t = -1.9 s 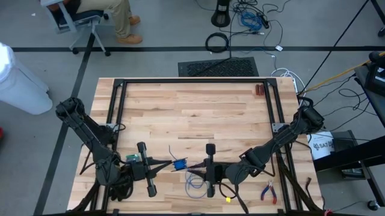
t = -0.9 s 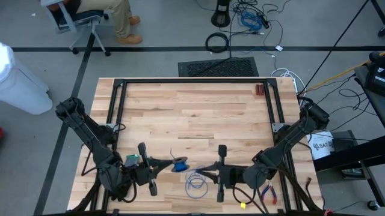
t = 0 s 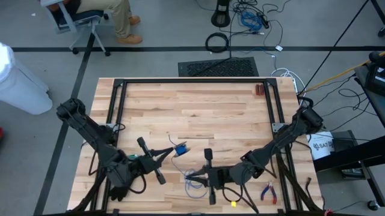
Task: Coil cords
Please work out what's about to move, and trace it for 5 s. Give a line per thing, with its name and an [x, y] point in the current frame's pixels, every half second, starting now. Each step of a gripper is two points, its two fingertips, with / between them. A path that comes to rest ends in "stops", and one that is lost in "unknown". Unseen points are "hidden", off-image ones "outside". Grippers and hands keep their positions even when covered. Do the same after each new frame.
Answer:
spool of blue wire: [181, 149] [180, 153] [179, 171] [179, 170] [179, 170] [179, 170] [179, 170] [180, 170] [180, 171] [181, 167] [183, 161]
robot's left gripper: [174, 148]/[174, 148] [173, 152]/[173, 152] [172, 166]/[172, 166] [172, 166]/[172, 166] [172, 166]/[172, 166] [172, 166]/[172, 166] [172, 166]/[172, 166] [172, 166]/[172, 166] [172, 167]/[172, 168] [175, 159]/[175, 159] [176, 154]/[176, 154]
robot's right gripper: [186, 177]/[186, 177] [186, 174]/[186, 174] [192, 163]/[192, 163] [201, 169]/[201, 164] [205, 169]/[205, 162] [193, 178]/[193, 170] [186, 172]/[186, 165] [185, 168]/[186, 162] [190, 162]/[190, 162] [195, 176]/[195, 176] [195, 178]/[195, 178]

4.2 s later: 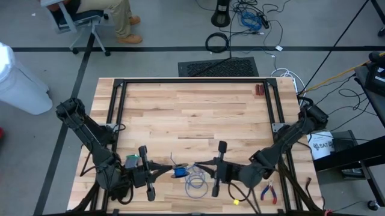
spool of blue wire: [180, 171] [182, 165] [184, 159] [184, 155] [181, 156] [179, 156] [181, 161] [181, 164] stops
robot's left gripper: [173, 167]/[173, 168] [176, 158]/[176, 158] [178, 153]/[178, 153] [178, 152]/[178, 152] [175, 155]/[175, 155] [171, 153]/[171, 153] [173, 157]/[173, 157] [174, 161]/[174, 161] stops
robot's right gripper: [195, 164]/[195, 164] [195, 177]/[195, 177] [194, 178]/[194, 178] [185, 174]/[185, 174] [190, 165]/[190, 165] [203, 154]/[204, 152] [193, 166]/[193, 163] [188, 167]/[188, 163] [185, 169]/[185, 162] [180, 170]/[180, 165] [181, 168]/[181, 167]

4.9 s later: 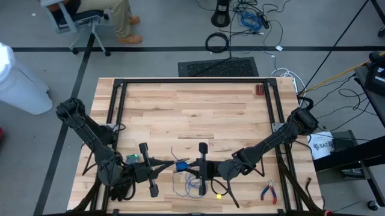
robot's left gripper: [174, 162]/[174, 163] [174, 163]/[174, 163] [174, 163]/[174, 163] [174, 163]/[174, 163] [174, 163]/[174, 163] [174, 163]/[174, 163] [173, 166]/[173, 166] [172, 163]/[172, 163] [171, 153]/[171, 153] [173, 151]/[173, 151] [172, 157]/[172, 157]
robot's right gripper: [180, 167]/[180, 167] [182, 172]/[183, 165] [180, 173]/[180, 165] [179, 171]/[179, 169] [179, 170]/[179, 169] [179, 171]/[178, 167] [183, 165]/[183, 165] [196, 168]/[196, 168] [191, 173]/[191, 173] [187, 169]/[187, 169] [192, 159]/[192, 159]

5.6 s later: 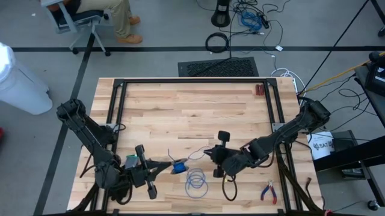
spool of blue wire: [179, 167] [179, 166] [179, 166] [179, 167] [179, 166] [179, 164] [178, 159] [177, 152] [176, 149] [180, 160] [177, 164]
robot's left gripper: [171, 164]/[171, 164] [171, 164]/[171, 164] [171, 163]/[171, 163] [172, 163]/[172, 163] [172, 164]/[172, 164] [172, 163]/[172, 164] [168, 152]/[169, 152] [168, 148]/[168, 148] [169, 147]/[169, 147] [173, 159]/[173, 159] [171, 161]/[171, 161]
robot's right gripper: [204, 151]/[204, 151] [206, 158]/[206, 155] [191, 174]/[190, 166] [183, 168]/[184, 160] [181, 165]/[181, 163] [191, 161]/[191, 161] [198, 166]/[198, 166] [193, 180]/[193, 180] [186, 177]/[186, 177] [192, 168]/[192, 168] [199, 166]/[198, 164]

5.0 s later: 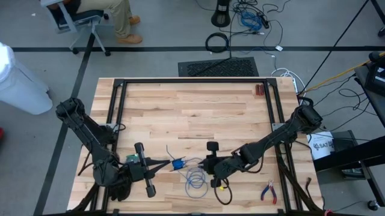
spool of blue wire: [177, 164] [178, 163] [178, 162] [179, 162] [179, 161] [179, 161] [176, 171] [176, 161] [181, 157] [178, 161] [174, 170]
robot's left gripper: [171, 161]/[171, 161] [170, 161]/[170, 161] [171, 160]/[171, 160] [171, 159]/[171, 159] [172, 158]/[172, 159] [172, 159]/[172, 159] [169, 167]/[169, 167] [169, 158]/[169, 158] [173, 155]/[173, 155] [170, 160]/[170, 160] [165, 168]/[165, 168]
robot's right gripper: [199, 166]/[198, 164] [205, 176]/[205, 170] [195, 181]/[194, 173] [190, 181]/[189, 171] [185, 182]/[184, 174] [185, 177]/[185, 177] [199, 167]/[199, 167] [202, 178]/[202, 178] [190, 179]/[190, 179] [191, 171]/[191, 171] [196, 164]/[196, 164]

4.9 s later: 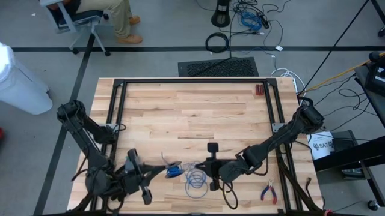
spool of blue wire: [174, 170] [173, 171] [173, 170] [174, 169] [174, 169] [174, 169] [176, 167] [178, 161] [179, 161] [176, 165] [173, 172]
robot's left gripper: [165, 168]/[165, 168] [165, 168]/[165, 168] [165, 167]/[165, 167] [165, 166]/[165, 166] [165, 166]/[165, 166] [166, 166]/[166, 166] [168, 164]/[168, 164] [171, 159]/[171, 159] [171, 158]/[171, 158] [169, 162]/[169, 163] [165, 169]/[166, 169]
robot's right gripper: [195, 165]/[195, 165] [205, 160]/[205, 160] [209, 165]/[210, 163] [194, 177]/[194, 168] [185, 174]/[185, 166] [186, 170]/[186, 170] [197, 172]/[197, 172] [194, 179]/[194, 179] [189, 180]/[189, 180] [192, 173]/[192, 173] [199, 167]/[199, 164]

